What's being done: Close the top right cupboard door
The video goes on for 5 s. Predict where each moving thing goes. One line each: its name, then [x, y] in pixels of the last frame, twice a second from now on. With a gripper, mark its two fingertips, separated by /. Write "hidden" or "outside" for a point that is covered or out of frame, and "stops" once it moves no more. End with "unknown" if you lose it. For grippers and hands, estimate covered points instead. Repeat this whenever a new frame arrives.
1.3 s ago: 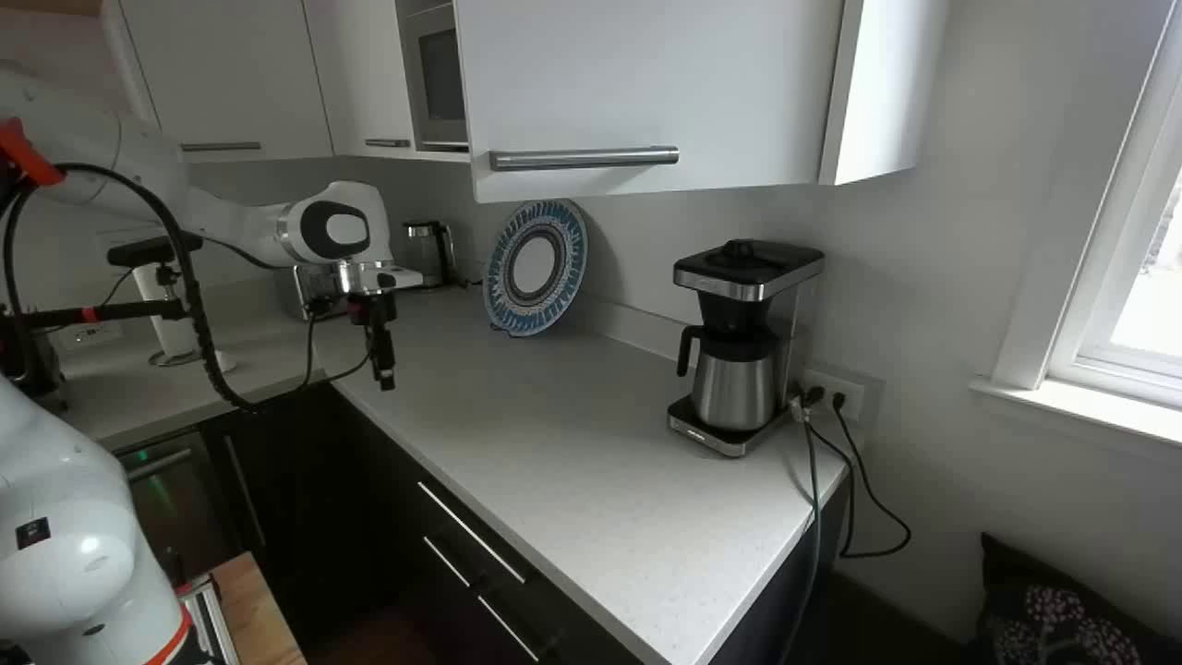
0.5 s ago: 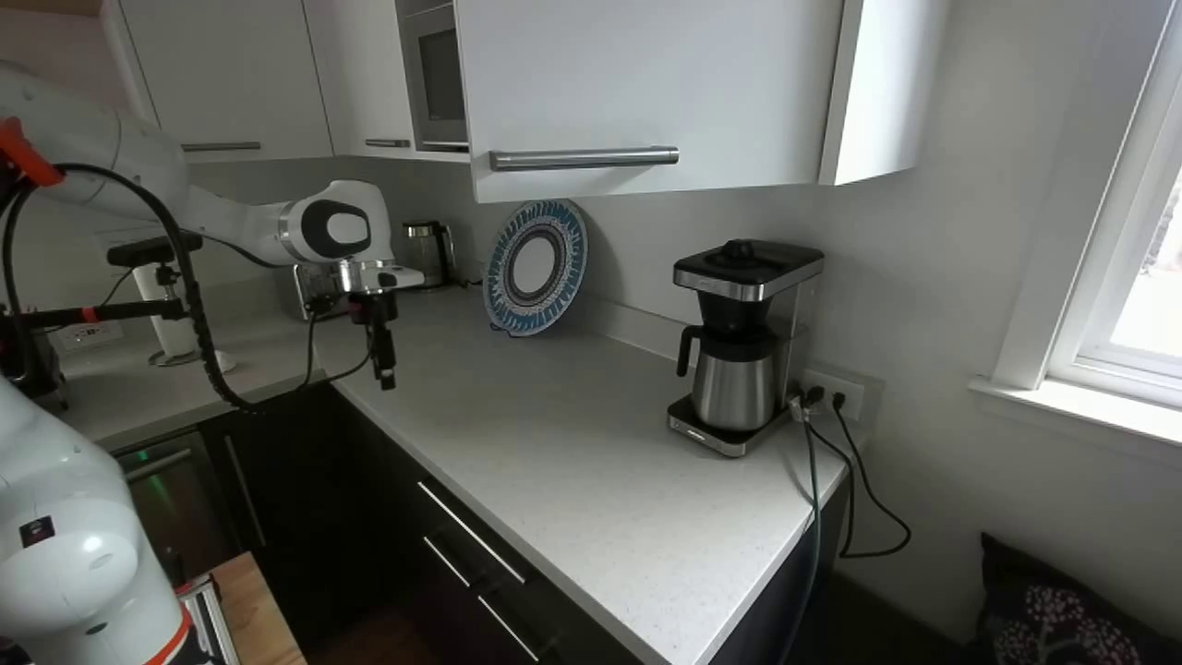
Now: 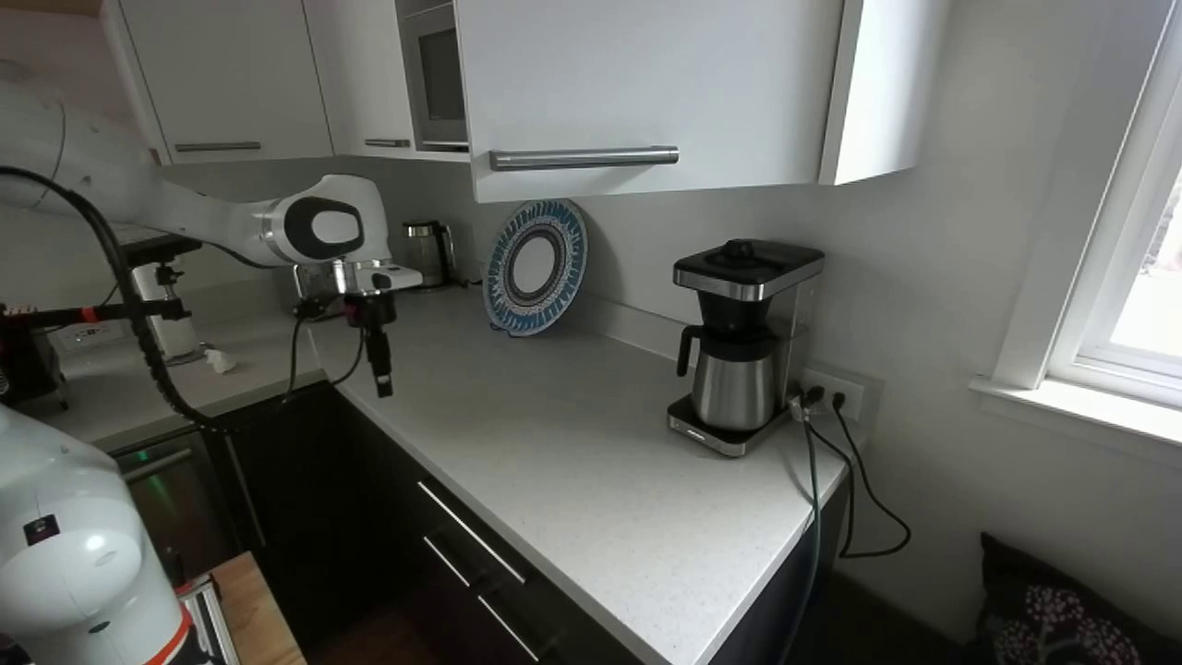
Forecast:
gripper: [388, 396]/[384, 384] [377, 415]/[377, 399] [375, 426]/[378, 406] [391, 430]/[399, 405] [456, 443]/[454, 409] [487, 453]/[470, 422] [491, 442]/[464, 418] [501, 464]/[457, 443] [495, 478]/[445, 457] [501, 478]/[446, 460] [508, 505]/[441, 487]

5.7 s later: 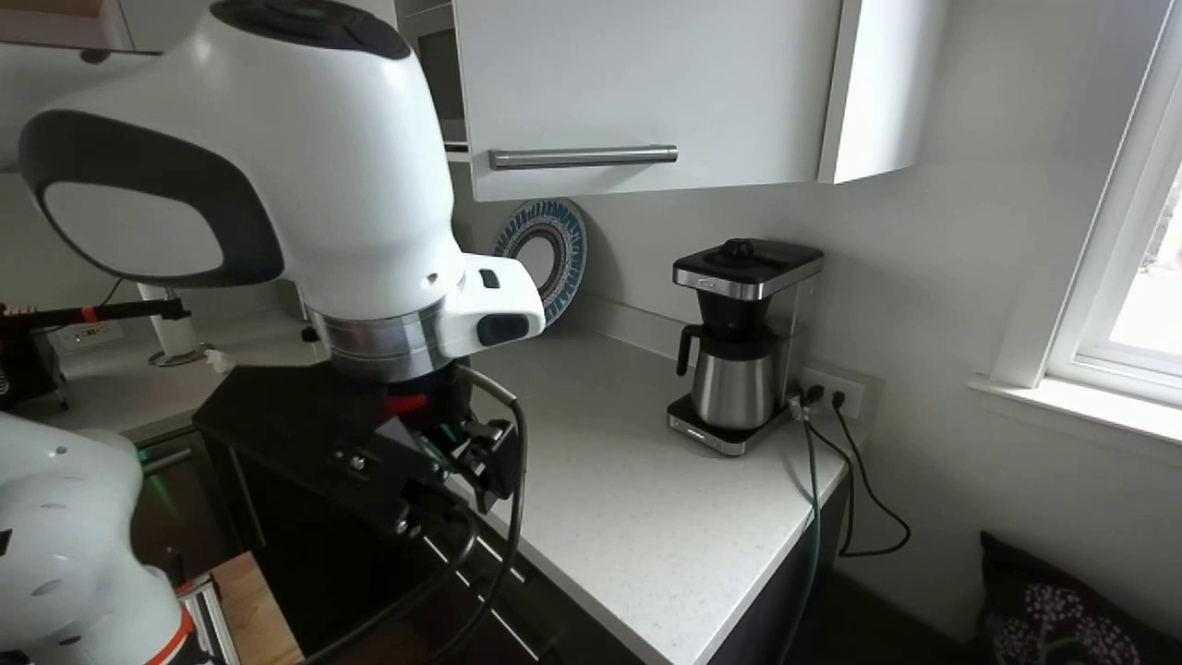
gripper: [485, 508]/[404, 469] [482, 495]/[402, 454] [436, 452]/[353, 395] [449, 388]/[374, 316] [485, 299]/[419, 218] [519, 242]/[460, 154] [553, 201]/[501, 109] [575, 184]/[544, 122] [573, 177]/[563, 155] [570, 177]/[561, 155] [555, 173]/[548, 153]

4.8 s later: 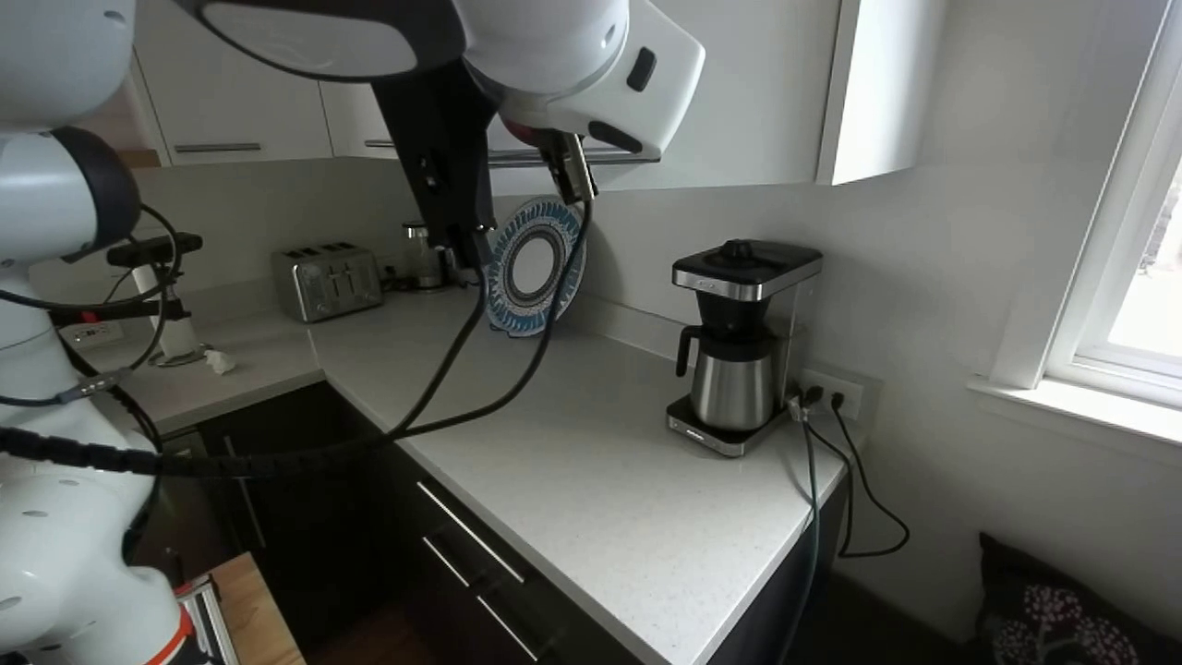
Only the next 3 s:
white cupboard door with metal handle: [656, 94] [672, 91] [690, 89] [701, 87] stops
gripper: [561, 175]/[553, 154] [549, 169]/[543, 151] [549, 162]/[542, 145] [548, 162]/[542, 145] [560, 165]/[538, 124] [575, 142]/[527, 99] [566, 124]/[515, 105]

